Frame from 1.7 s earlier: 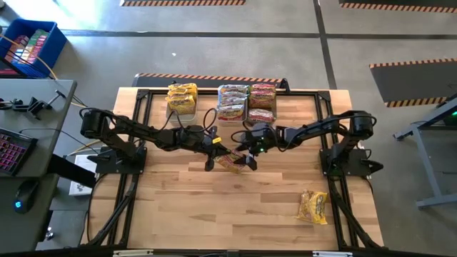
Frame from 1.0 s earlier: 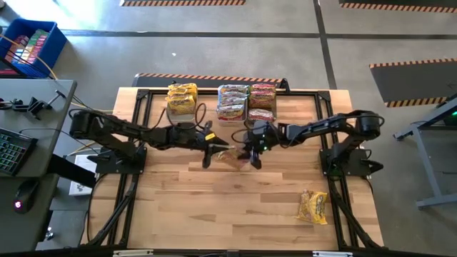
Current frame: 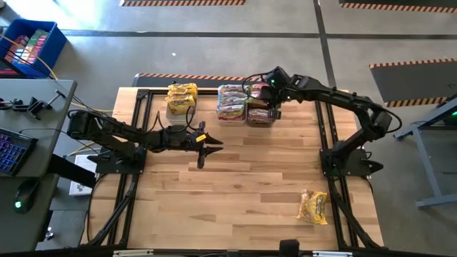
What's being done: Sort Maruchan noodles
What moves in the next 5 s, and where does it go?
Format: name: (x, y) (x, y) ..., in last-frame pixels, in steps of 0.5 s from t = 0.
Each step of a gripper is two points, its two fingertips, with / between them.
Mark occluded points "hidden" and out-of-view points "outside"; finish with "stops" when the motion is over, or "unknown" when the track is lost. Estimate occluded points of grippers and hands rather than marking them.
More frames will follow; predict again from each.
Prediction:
robot's right gripper: (265, 102)/(265, 99) (265, 105)/(265, 102) (264, 106)/(264, 102) (266, 103)/(267, 95) (265, 99)/(266, 93) (261, 98)/(261, 97) (260, 97)/(261, 93) (261, 95)/(262, 90) (262, 96)/(262, 94) (260, 101)/(260, 101) (265, 114)/(266, 111)

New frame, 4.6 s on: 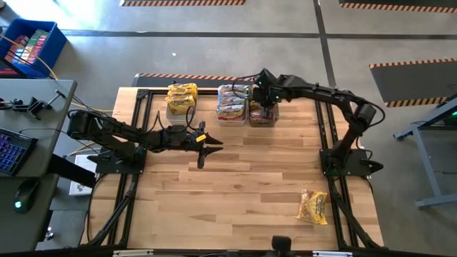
robot's right gripper: (261, 103)/(261, 103) (265, 116)/(266, 111) (265, 117)/(266, 112) (264, 112)/(264, 112) (264, 101)/(264, 101) (267, 102)/(267, 102) (269, 117)/(271, 110) (268, 118)/(269, 114) (268, 113)/(268, 113) (270, 114)/(270, 113) (271, 118)/(274, 110)

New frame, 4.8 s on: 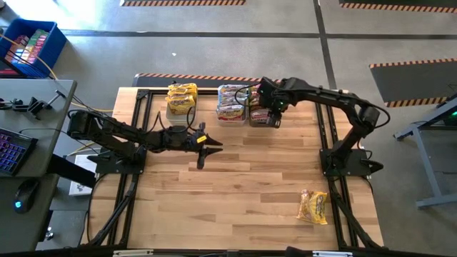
pink Maruchan noodle packet: (263, 99) (263, 99) (263, 98) (262, 99) (262, 105) (261, 109) (262, 111) stops
robot's left gripper: (223, 146)/(223, 150) (223, 146)/(223, 150) (223, 146)/(223, 150) (223, 146)/(223, 150) (223, 147)/(223, 151) (223, 147)/(223, 151) (223, 147)/(223, 151) (223, 148)/(223, 152) (223, 163)/(222, 167) (223, 170)/(222, 174) (223, 170)/(223, 174)
robot's right gripper: (272, 116)/(274, 109) (271, 115)/(273, 109) (268, 112)/(268, 112) (270, 110)/(270, 110) (265, 117)/(265, 117) (261, 103)/(261, 103) (263, 101)/(263, 101) (279, 120)/(279, 120) (298, 182)/(298, 182) (313, 206)/(313, 206) (319, 207)/(319, 207)

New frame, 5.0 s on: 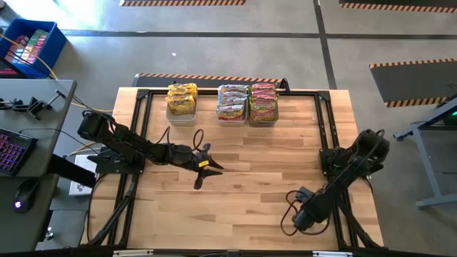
robot's left gripper: (223, 170)/(223, 174) (224, 170)/(223, 174) (223, 170)/(223, 174) (227, 169)/(226, 177) (237, 173)/(237, 180) (234, 172)/(235, 177) (236, 169)/(236, 177) (241, 177)/(238, 184) (243, 182)/(241, 186) (243, 178)/(243, 178) (238, 175)/(238, 175)
robot's right gripper: (319, 207)/(319, 207) (294, 188)/(294, 188) (253, 180)/(253, 180) (250, 180)/(250, 180) (270, 184)/(270, 184) (265, 185)/(265, 185) (263, 187)/(263, 187) (262, 186)/(262, 186) (262, 187)/(262, 187) (266, 185)/(266, 185) (264, 192)/(265, 184)

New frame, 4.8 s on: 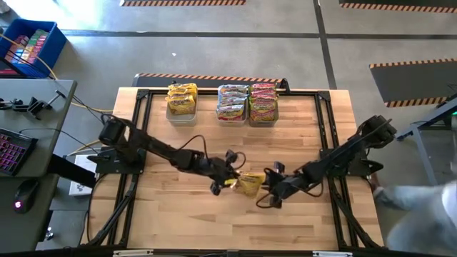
yellow Maruchan noodle packet: (250, 183) (250, 181) (249, 178) (249, 177) (249, 176) (248, 175) (247, 169) (242, 175) (235, 175) (228, 175) (222, 176)
robot's left gripper: (240, 176)/(240, 176) (237, 176)/(237, 176) (239, 174)/(239, 174) (241, 169)/(241, 169) (241, 166)/(241, 166) (242, 161)/(242, 161) (240, 160)/(240, 160) (225, 171)/(225, 173) (218, 170)/(217, 179) (221, 168)/(220, 180) (223, 169)/(222, 181)
robot's right gripper: (261, 188)/(262, 186) (264, 191)/(266, 180) (263, 181)/(265, 172) (253, 183)/(253, 173) (253, 183)/(251, 172) (250, 184)/(248, 174) (247, 176)/(247, 171) (247, 180)/(246, 175) (243, 183)/(242, 178) (228, 181)/(228, 176) (224, 179)/(224, 174)

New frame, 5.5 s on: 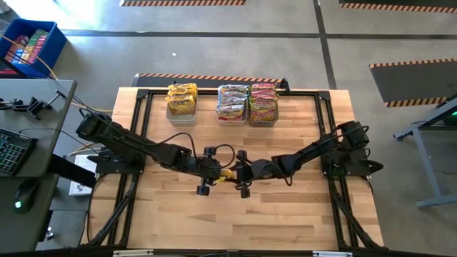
yellow Maruchan noodle packet: (221, 175) (202, 159) (184, 118) (182, 109) (183, 106) (183, 107) (182, 108) stops
robot's left gripper: (222, 172)/(221, 178) (204, 157)/(203, 161) (186, 120)/(186, 124) (179, 106)/(179, 110) (186, 104)/(186, 108) (184, 103)/(185, 108) (180, 104)/(180, 107) (180, 108)/(180, 110) (181, 109)/(181, 113) (182, 103)/(182, 109) (189, 103)/(189, 106)
robot's right gripper: (224, 179)/(223, 172) (226, 174)/(226, 166) (229, 173)/(229, 166) (230, 174)/(230, 167) (230, 174)/(230, 168) (230, 174)/(230, 168) (230, 174)/(230, 168) (230, 174)/(230, 168) (230, 174)/(230, 168) (230, 174)/(230, 168) (239, 167)/(238, 161)

